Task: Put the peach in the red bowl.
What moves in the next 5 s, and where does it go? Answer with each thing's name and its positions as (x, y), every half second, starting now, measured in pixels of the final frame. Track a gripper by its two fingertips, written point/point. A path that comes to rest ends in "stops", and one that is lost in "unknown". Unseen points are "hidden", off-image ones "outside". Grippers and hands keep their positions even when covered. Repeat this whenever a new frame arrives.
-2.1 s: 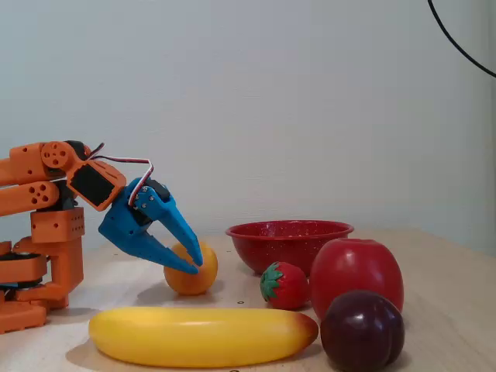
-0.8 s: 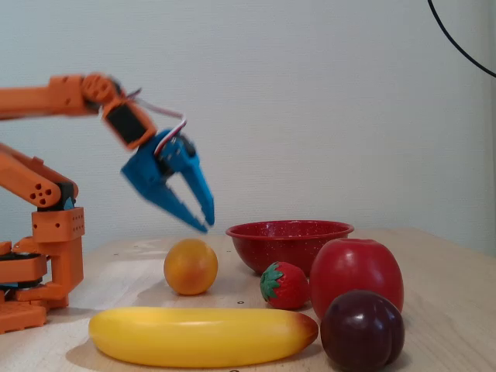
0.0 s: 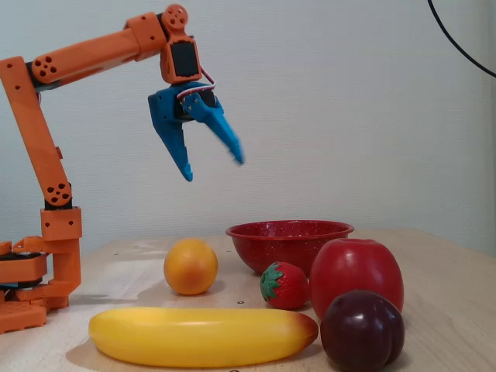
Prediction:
blue gripper: (190, 181)/(242, 164) (150, 221)/(237, 198) (136, 238)/(232, 222) (141, 258)/(243, 240) (148, 272)/(254, 250) (150, 278)/(258, 259) (145, 284)/(254, 269) (154, 287)/(263, 270) (156, 287)/(258, 276) (157, 287)/(254, 282) (161, 283)/(243, 285)

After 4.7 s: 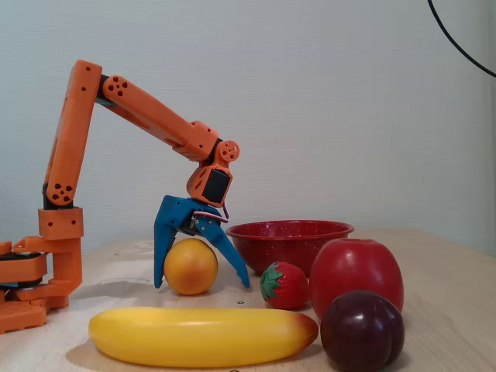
yellow-orange peach: (191, 267) (195, 266) (193, 266) (204, 216) (233, 158) (259, 161) (284, 193) (301, 227) (300, 246) stops
blue gripper: (157, 288)/(249, 287) (164, 281)/(239, 284) (165, 275)/(226, 284) (177, 229)/(237, 228) (213, 180)/(268, 156) (246, 187)/(288, 151) (277, 219)/(305, 178) (275, 231)/(304, 180) (284, 193)/(291, 185) (264, 169)/(268, 161) (244, 202)/(248, 195)

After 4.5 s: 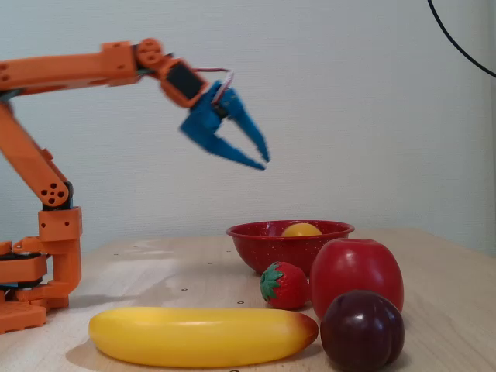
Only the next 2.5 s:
blue gripper: (264, 169)/(268, 161) (244, 202)/(248, 195) (224, 235)/(227, 228) (204, 268)/(207, 261) (201, 268)/(204, 261) (198, 267)/(202, 260)

